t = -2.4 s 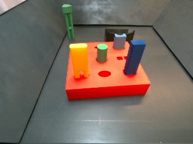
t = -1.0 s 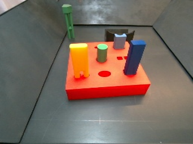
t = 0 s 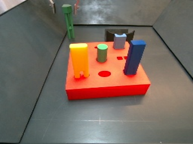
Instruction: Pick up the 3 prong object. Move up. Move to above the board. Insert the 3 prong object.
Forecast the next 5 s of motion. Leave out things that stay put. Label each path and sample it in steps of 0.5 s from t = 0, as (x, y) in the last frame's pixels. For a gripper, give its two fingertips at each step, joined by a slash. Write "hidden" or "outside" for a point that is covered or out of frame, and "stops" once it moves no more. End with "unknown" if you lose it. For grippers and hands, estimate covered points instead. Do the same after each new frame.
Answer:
green three-prong peg: (69, 21) (69, 20) (68, 19) (68, 16) (69, 7) (70, 1) (72, 0) (80, 0) (93, 0) (92, 2) (91, 8)
gripper: (75, 14)/(57, 14) (70, 14)/(62, 14) (70, 13)/(62, 12) (71, 9)/(63, 9) outside outside outside outside outside outside outside

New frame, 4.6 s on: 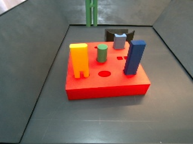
green three-prong peg: (91, 2) (91, 10) (92, 18) (94, 23) (97, 24) (100, 24) stops
gripper: outside outside (98, 6)/(88, 2) (101, 19)/(94, 15) (101, 19)/(97, 15) (104, 19)/(101, 15) (101, 19)/(100, 15) (104, 18)/(102, 14) (104, 19)/(103, 15) stops

